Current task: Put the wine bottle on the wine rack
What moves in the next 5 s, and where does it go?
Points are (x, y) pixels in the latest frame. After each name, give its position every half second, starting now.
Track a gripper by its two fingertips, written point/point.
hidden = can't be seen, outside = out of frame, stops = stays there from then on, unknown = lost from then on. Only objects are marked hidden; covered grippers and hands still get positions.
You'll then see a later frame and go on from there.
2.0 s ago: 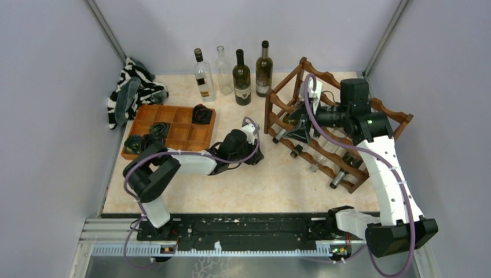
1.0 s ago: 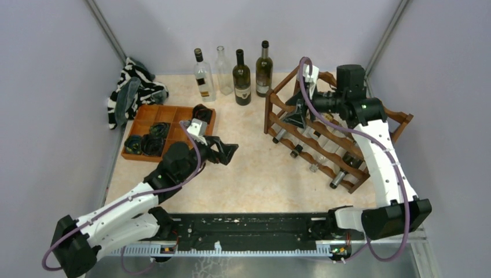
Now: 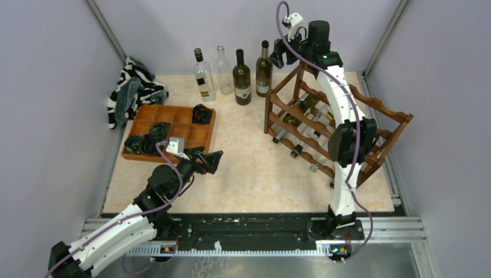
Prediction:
dark green wine bottle with silver neck: (264, 72) (264, 72) (264, 73) (263, 74) (263, 74) (261, 79) (250, 102) (253, 134) (258, 149) (261, 152) (265, 153)
robot's left gripper: (204, 147)/(221, 150) (203, 145)/(220, 148) (203, 145)/(221, 148) (204, 145)/(221, 149) (209, 147)/(225, 152) (210, 148)/(225, 153) (210, 149)/(224, 155) (208, 150)/(221, 156) (210, 151)/(223, 157) (213, 153)/(225, 158) (218, 152)/(230, 158)
robot's right gripper: (267, 59)/(280, 50) (258, 56)/(270, 49) (260, 54)/(263, 51) (259, 55)/(262, 52) (259, 56)/(262, 53) (258, 57)/(261, 54) (245, 77)/(247, 73) (246, 120)/(246, 115) (250, 133)/(250, 128) (254, 142)/(254, 132) (255, 145)/(256, 130)

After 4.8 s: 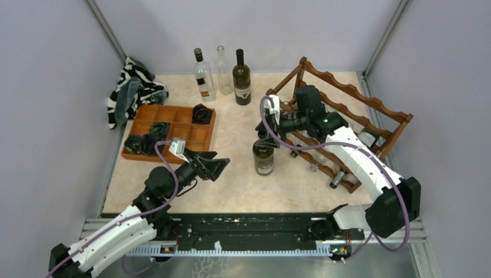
dark green wine bottle with silver neck: (264, 153) (265, 154) (265, 154) (265, 154) (265, 154) (265, 154) (258, 161) (251, 169) (254, 169) (254, 164) (253, 164)
robot's left gripper: (216, 152)/(228, 158) (224, 150)/(235, 159) (228, 144)/(239, 156) (241, 131)/(252, 149) (256, 125)/(263, 149) (269, 125)/(273, 143) (270, 133)/(272, 139) (245, 141)/(247, 146) (241, 138)/(243, 142) (237, 134)/(239, 137) (236, 134)/(237, 137)
robot's right gripper: (255, 143)/(255, 130) (257, 142)/(257, 125) (270, 146)/(271, 128) (280, 157)/(281, 140) (277, 172)/(279, 156) (277, 171)/(278, 155) (277, 170)/(278, 154) (271, 182)/(269, 159) (261, 187)/(260, 168) (256, 188)/(255, 169) (256, 186)/(256, 168)

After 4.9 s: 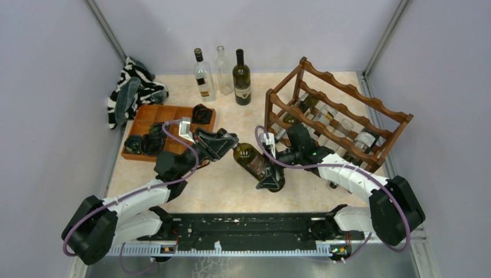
dark green wine bottle with silver neck: (253, 164) (252, 164) (252, 164) (252, 164) (252, 164) (255, 166) (258, 168) (259, 179) stops
robot's left gripper: (236, 134)/(237, 137) (235, 134)/(236, 137) (235, 136)/(236, 138) (233, 136)/(235, 139) (233, 136)/(235, 138) (228, 133)/(232, 140) (206, 131)/(221, 140) (225, 150)/(236, 157) (233, 180)/(239, 182) (237, 189)/(240, 187) (241, 192)/(243, 191)
robot's right gripper: (256, 186)/(255, 168) (256, 185)/(256, 170) (258, 186)/(258, 170) (257, 188)/(257, 170) (257, 187)/(257, 173) (261, 188)/(262, 174) (267, 186)/(267, 170) (280, 190)/(274, 172) (281, 183)/(274, 166) (280, 183)/(273, 165) (278, 181)/(270, 164)

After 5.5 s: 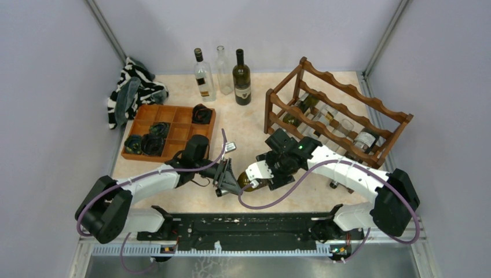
dark green wine bottle with silver neck: (255, 177) (255, 177) (255, 177) (255, 177) (254, 170) (256, 161) (258, 151) (260, 141) (265, 133) (272, 124) (282, 114)
robot's left gripper: (241, 194)/(242, 193) (241, 194)/(242, 194) (241, 193)/(242, 192) (239, 193)/(239, 192) (238, 190)/(239, 191) (240, 174)/(242, 176) (244, 163)/(246, 166) (245, 161)/(248, 164) (249, 154)/(252, 157) (256, 144)/(260, 146) (265, 132)/(269, 135)
robot's right gripper: (279, 180)/(271, 163) (279, 180)/(271, 163) (278, 181)/(269, 158) (275, 175)/(266, 151) (269, 165)/(260, 138) (265, 120)/(273, 91) (265, 111)/(276, 86) (265, 112)/(276, 87) (266, 111)/(278, 86) (269, 108)/(281, 85) (280, 100)/(295, 82)

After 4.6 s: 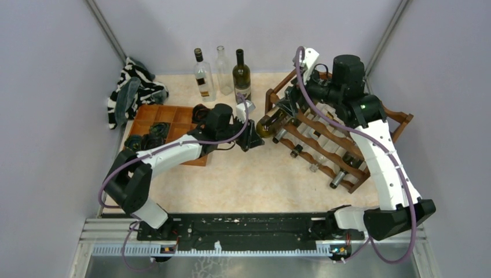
dark green wine bottle with silver neck: (274, 121) (285, 111) (290, 108) (294, 104) (297, 102) (299, 100) stops
robot's left gripper: (259, 139)/(264, 142) (267, 128)/(272, 131) (273, 125)/(278, 127) (276, 125)/(281, 128) (278, 121)/(283, 124) (279, 122)/(285, 125) stops
robot's right gripper: (276, 102)/(291, 82) (281, 99)/(297, 81) (283, 98)/(298, 83) (283, 97)/(299, 82) (288, 91)/(306, 79) (289, 87)/(309, 77) (289, 86)/(309, 77) (293, 87)/(313, 79) (302, 89)/(320, 92) (305, 85)/(322, 89) (304, 85)/(321, 89)

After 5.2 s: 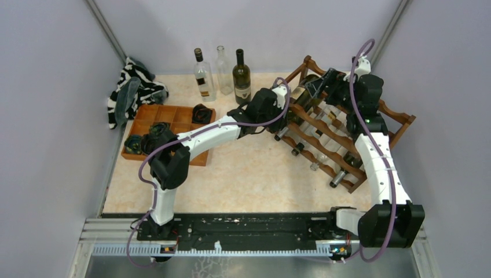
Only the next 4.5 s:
robot's left gripper: (282, 121)/(288, 124) (282, 119)/(289, 123) (284, 115)/(292, 120) (280, 113)/(290, 119) (269, 122)/(279, 128) (256, 135)/(269, 143) (262, 135)/(272, 140) (271, 132)/(275, 133) (275, 131)/(277, 132) (276, 130)/(279, 131)
robot's right gripper: (308, 84)/(325, 88) (308, 84)/(325, 88) (308, 84)/(325, 88) (308, 84)/(325, 88) (305, 86)/(322, 88) (298, 94)/(313, 90) stops

